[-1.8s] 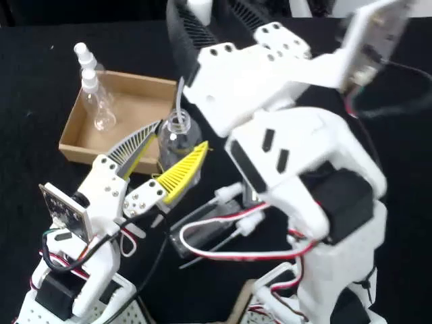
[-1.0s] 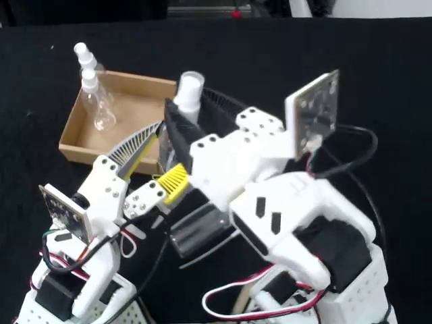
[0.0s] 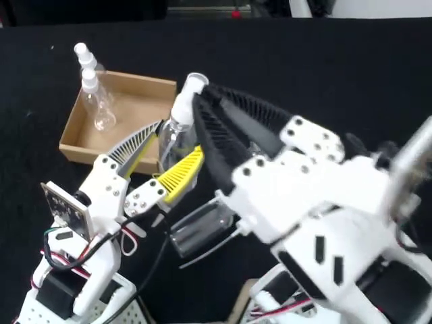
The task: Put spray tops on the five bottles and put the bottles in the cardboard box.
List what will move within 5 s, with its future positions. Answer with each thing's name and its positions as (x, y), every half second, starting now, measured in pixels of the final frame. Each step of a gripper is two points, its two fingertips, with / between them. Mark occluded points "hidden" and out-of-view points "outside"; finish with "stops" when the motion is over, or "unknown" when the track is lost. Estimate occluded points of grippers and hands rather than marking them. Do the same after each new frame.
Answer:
clear plastic bottle: (178, 151) (180, 142) (185, 141) (134, 117) (132, 93) (141, 92) (147, 95) (151, 95) (152, 96) stops
white spray top: (183, 114) (176, 126) (175, 130) (123, 103) (125, 70) (136, 71) (145, 72) (147, 73) stops
left gripper: (163, 120)/(203, 145) (163, 122)/(205, 144) (161, 122)/(207, 144) (107, 107)/(157, 109) (111, 76)/(153, 76) (123, 78)/(160, 79) (132, 81)/(166, 81) (135, 77)/(168, 78) (136, 80)/(170, 82) (137, 81)/(178, 85) (137, 82)/(183, 87)
right gripper: (196, 95)/(207, 84) (176, 95)/(184, 88) (197, 78)/(211, 70) (280, 72)/(295, 67) (297, 138)/(316, 137) (290, 162)/(306, 161) (288, 167)/(304, 167) stops

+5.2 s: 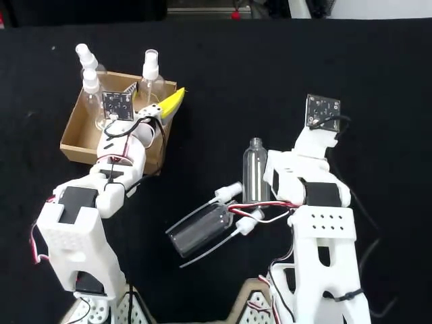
clear plastic bottle: (203, 228) (203, 228) (203, 228) (203, 228) (203, 228) (203, 228) (203, 228) (201, 225) (153, 211) (102, 195) (86, 186)
left gripper: (136, 82)/(184, 88) (130, 82)/(179, 88) (125, 95)/(177, 102) (133, 128)/(180, 138) (148, 179)/(181, 193) (196, 209)/(213, 235) (209, 205)/(228, 233) (214, 205)/(231, 227) (157, 186)/(183, 199) (95, 167)/(132, 170) (63, 162)/(102, 161)
right gripper: (288, 169)/(304, 168) (288, 169)/(304, 168) (288, 169)/(304, 168) (288, 170)/(303, 169) (289, 171)/(304, 170) (297, 171)/(313, 172) (297, 171)/(313, 172) (297, 171)/(313, 172) (284, 174)/(301, 173) (270, 177)/(288, 174) (225, 187)/(246, 179)

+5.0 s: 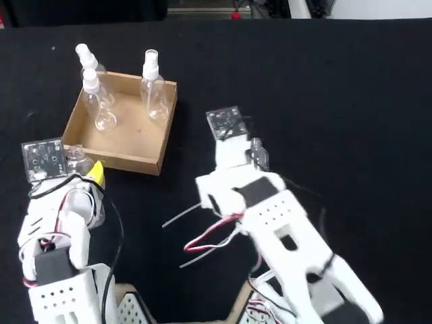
clear plastic bottle: (85, 185) (86, 183) (86, 182) (86, 182) (86, 182) (86, 182) (86, 182) (114, 155) (140, 150) (165, 145) (175, 143)
white spray top: (214, 197) (214, 197) (213, 196) (211, 192) (211, 193) (215, 189) (217, 148) (217, 74) (202, 55) (188, 35) (184, 26)
left gripper: (61, 162)/(100, 161) (62, 160)/(100, 158) (62, 160)/(99, 158) (62, 160)/(99, 158) (62, 160)/(99, 158) (62, 160)/(99, 158) (62, 160)/(99, 158) (96, 133)/(136, 138) (122, 128)/(162, 137) (149, 122)/(189, 136) (159, 120)/(200, 135)
right gripper: (221, 188)/(243, 180) (218, 197)/(240, 187) (216, 197)/(239, 187) (211, 188)/(236, 184) (211, 186)/(233, 183) (210, 172)/(225, 172) (208, 127)/(224, 126) (205, 32)/(227, 27) (189, 19)/(214, 16) (174, 5)/(201, 4) (168, 0)/(200, 0)

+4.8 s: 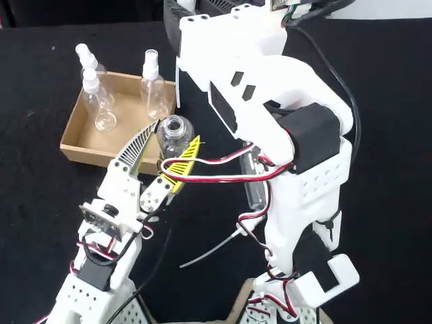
clear plastic bottle: (175, 143) (175, 143) (178, 142) (178, 142) (178, 142) (176, 144) (172, 156) (166, 155) (91, 145) (60, 138) (56, 132)
white spray top: (182, 27) (187, 24) (172, 49) (169, 45) (163, 70) (168, 107) (171, 127) (164, 127) (80, 119) (35, 120) (29, 117)
left gripper: (159, 120)/(200, 136) (159, 119)/(199, 135) (159, 119)/(198, 134) (159, 119)/(198, 135) (160, 119)/(200, 136) (157, 122)/(196, 140) (152, 128)/(190, 147) (149, 127)/(187, 138) (67, 127)/(105, 122) (25, 130)/(61, 114) (20, 127)/(56, 109)
right gripper: (167, 0)/(196, 0) (170, 0)/(206, 0) (149, 22)/(184, 13) (146, 18)/(182, 8) (140, 48)/(169, 37) (150, 92)/(175, 80) (151, 118)/(183, 98) (181, 116)/(217, 89) (211, 121)/(242, 112) (211, 141)/(238, 134) (209, 152)/(235, 144)

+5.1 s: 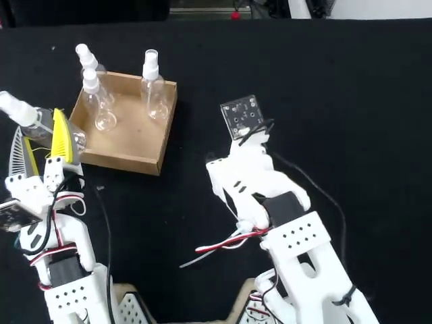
clear plastic bottle: (55, 131) (53, 124) (55, 120) (65, 119) (69, 119) (72, 122) (75, 124) (78, 128) (78, 129) (80, 130) (82, 132)
white spray top: (29, 117) (27, 105) (32, 97) (46, 94) (52, 95) (56, 97) (62, 101) (65, 105) (65, 106) (67, 109) (70, 113)
left gripper: (20, 126)/(56, 109) (16, 116)/(54, 99) (20, 109)/(58, 92) (36, 106)/(70, 92) (42, 106)/(75, 93) (47, 107)/(79, 96) (51, 110)/(83, 100) (54, 115)/(86, 105) (55, 116)/(86, 106) (54, 120)/(88, 109) (54, 125)/(91, 114)
right gripper: (209, 154)/(235, 146) (209, 156)/(234, 147) (209, 157)/(234, 148) (209, 157)/(234, 148) (210, 157)/(235, 148) (223, 150)/(249, 143) stops

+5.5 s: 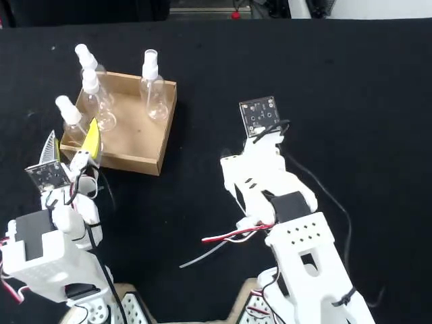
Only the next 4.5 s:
left gripper: (53, 130)/(95, 118) (49, 134)/(91, 121) (45, 138)/(88, 124) (33, 138)/(80, 122) (9, 133)/(65, 113) (3, 128)/(59, 108) (9, 122)/(60, 106) (86, 138)/(131, 134) (161, 169)/(204, 170) (207, 168)/(248, 175)
right gripper: (225, 150)/(250, 143) (225, 150)/(250, 143) (225, 150)/(250, 143) (225, 149)/(250, 143) (225, 148)/(250, 142) (226, 147)/(251, 141) (227, 146)/(253, 140) (272, 139)/(298, 139) (309, 145)/(334, 148) (352, 182)/(375, 193)

